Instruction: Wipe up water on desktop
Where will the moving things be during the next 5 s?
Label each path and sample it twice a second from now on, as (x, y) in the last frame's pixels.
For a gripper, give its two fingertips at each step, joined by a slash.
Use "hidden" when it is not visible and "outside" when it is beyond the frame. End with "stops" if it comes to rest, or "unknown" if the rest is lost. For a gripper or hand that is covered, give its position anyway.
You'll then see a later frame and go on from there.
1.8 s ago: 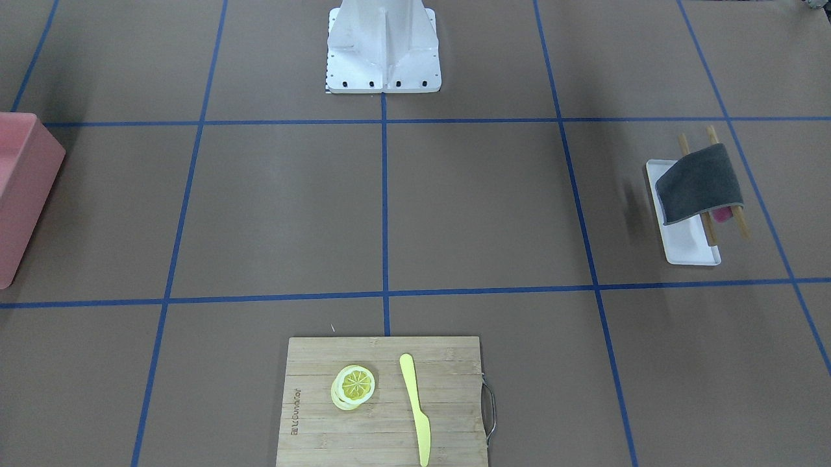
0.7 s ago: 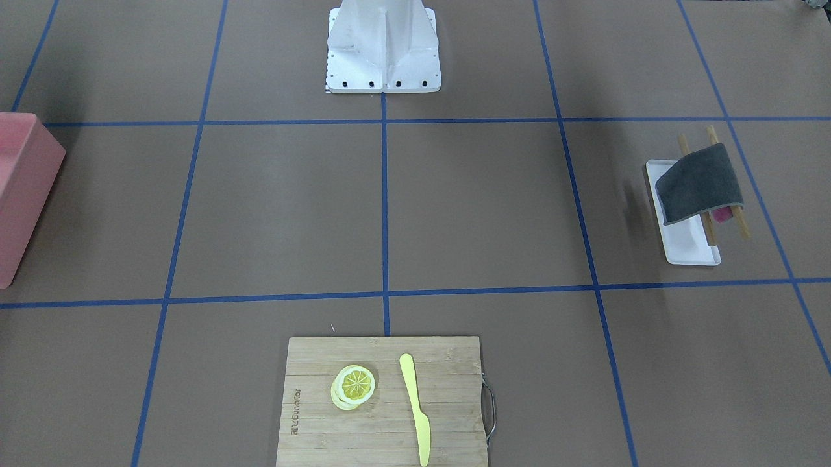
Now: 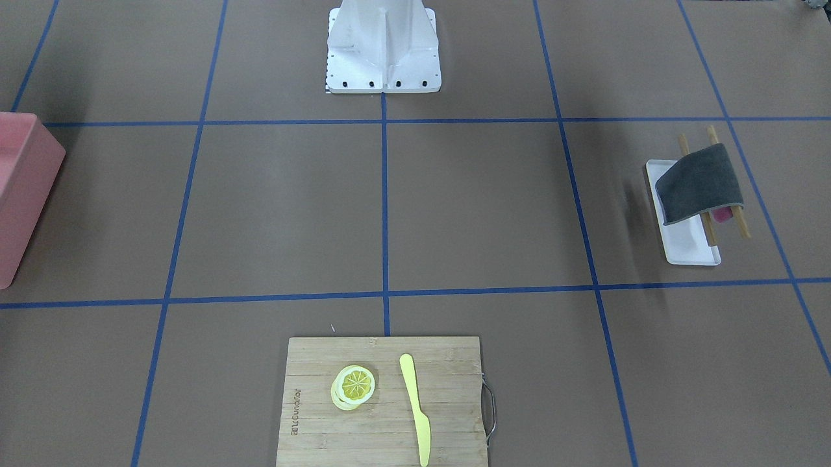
dark grey cloth: (699, 184) (699, 184) (699, 184) (699, 184) (699, 184) (699, 184) (709, 189) (725, 197) (737, 206) (707, 230) (676, 254)
robot's left gripper: outside outside (823, 177)/(781, 161) (770, 177)/(733, 164) (750, 178)/(721, 167) (738, 178)/(721, 172) (730, 176)/(728, 175) (730, 172)/(729, 171) (768, 188)/(767, 187) (788, 216)/(787, 216) (727, 236)/(726, 236)

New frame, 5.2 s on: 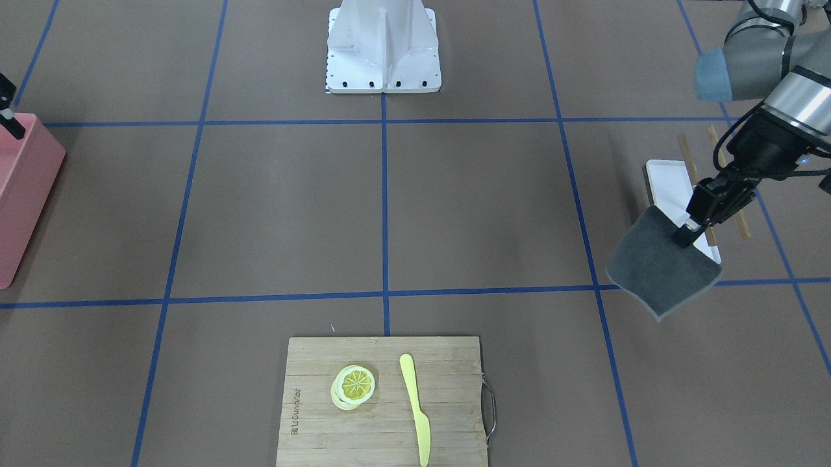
dark grey cloth: (662, 265) (558, 243) (453, 222) (397, 195) (357, 165) (346, 159) (343, 159) (340, 160) (339, 151) (338, 145) (336, 142)
robot's left gripper: (682, 242)/(681, 242) (572, 242)/(572, 242) (461, 208)/(460, 208) (388, 163)/(387, 163) (353, 137)/(352, 137) (356, 148)/(354, 147) (350, 148)/(348, 148) (346, 138)/(345, 138) (345, 129)/(344, 129) (345, 125)/(344, 125) (341, 120)/(340, 120)
robot's right gripper: (22, 133)/outside (159, 165)/(94, 188) (278, 155)/(225, 177) (309, 160)/(261, 178) (314, 163)/(270, 180) (322, 156)/(278, 173) (330, 149)/(288, 165) (330, 150)/(293, 165) (328, 154)/(297, 166) stops

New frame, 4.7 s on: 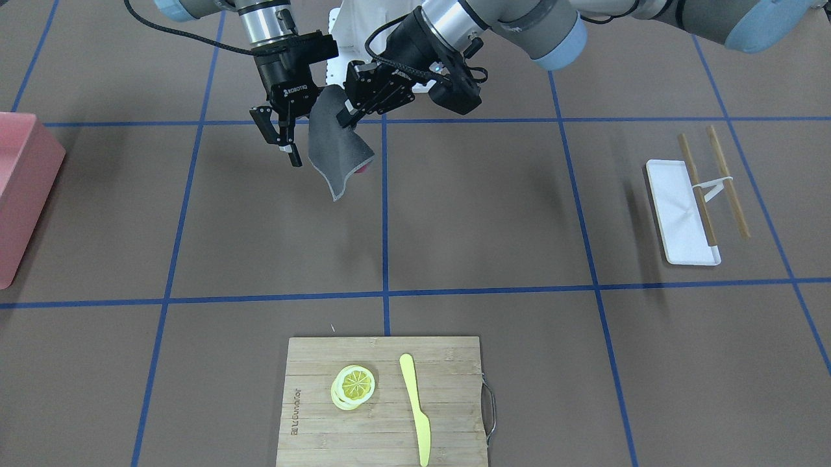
dark grey cloth: (338, 144) (336, 141) (336, 141) (337, 143) (337, 146) (317, 157) (297, 168) (270, 181) (236, 195) (211, 206) (213, 209)
robot's left gripper: (344, 124)/(343, 123) (341, 119)/(340, 119) (341, 119)/(340, 119) (357, 128)/(347, 124) (426, 159)/(389, 145) (528, 209)/(477, 196) (669, 227)/(607, 212) outside/(806, 210) outside outside outside
robot's right gripper: (327, 154)/(299, 166) (328, 155)/(303, 165) (317, 161)/(316, 162) (316, 161)/(315, 161) (315, 160)/(314, 161) (303, 167)/(301, 167) (266, 184)/(265, 184) (210, 202)/(209, 202) (187, 204)/(185, 204) (165, 198)/(164, 199) (122, 181)/(121, 181)

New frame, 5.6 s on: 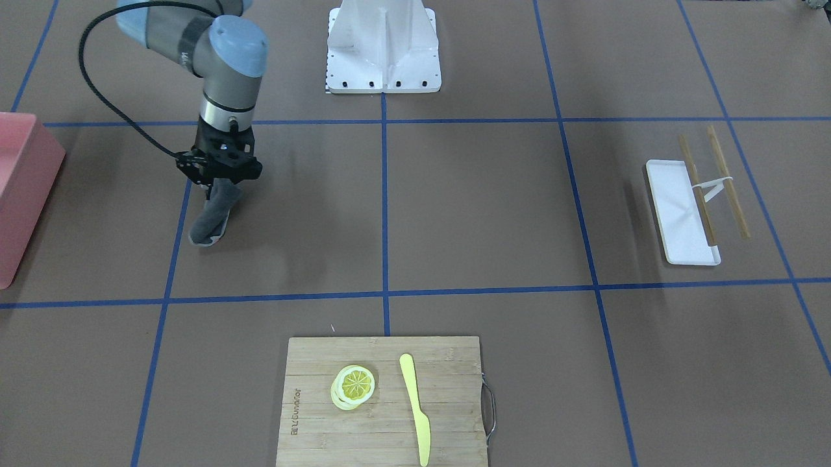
dark grey cloth: (216, 213) (280, 208) (314, 197) (327, 181) (300, 172) (268, 163) (242, 157) (306, 169) (371, 182) (340, 184) (290, 185)
robot's right gripper: (210, 194)/(208, 194) (302, 189)/(301, 189) (360, 177)/(359, 177) (305, 160)/(304, 160) (212, 131)/(211, 131) (170, 120)/(169, 120) (251, 135)/(250, 135) (328, 170)/(327, 170) (394, 175)/(393, 175) (360, 176)/(359, 176) (262, 161)/(261, 161)

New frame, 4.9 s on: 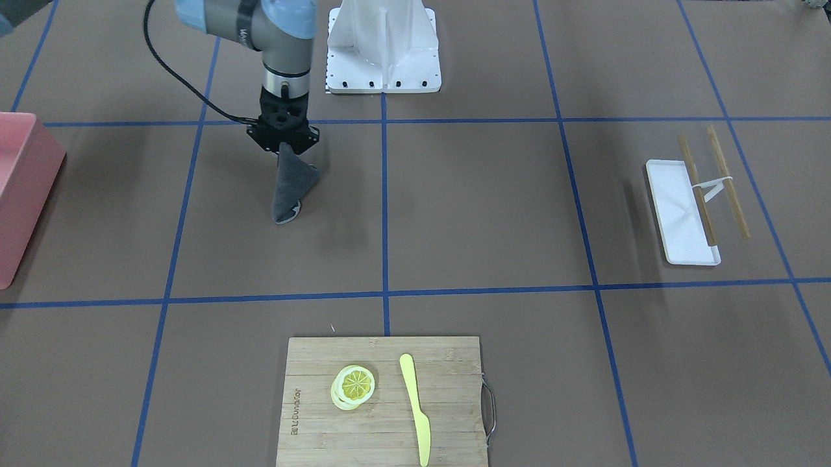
dark grey cloth: (293, 184) (262, 190) (230, 196) (268, 209) (334, 222) (366, 224) (219, 217) (71, 209) hidden hidden hidden
robot's right gripper: (275, 163)/(274, 163) (171, 157)/(169, 156) (179, 168)/(178, 168) (281, 200)/(280, 200) (371, 212)/(370, 212) (356, 190)/(355, 190) (234, 195)/(233, 195) (66, 180)/(64, 180) outside outside outside

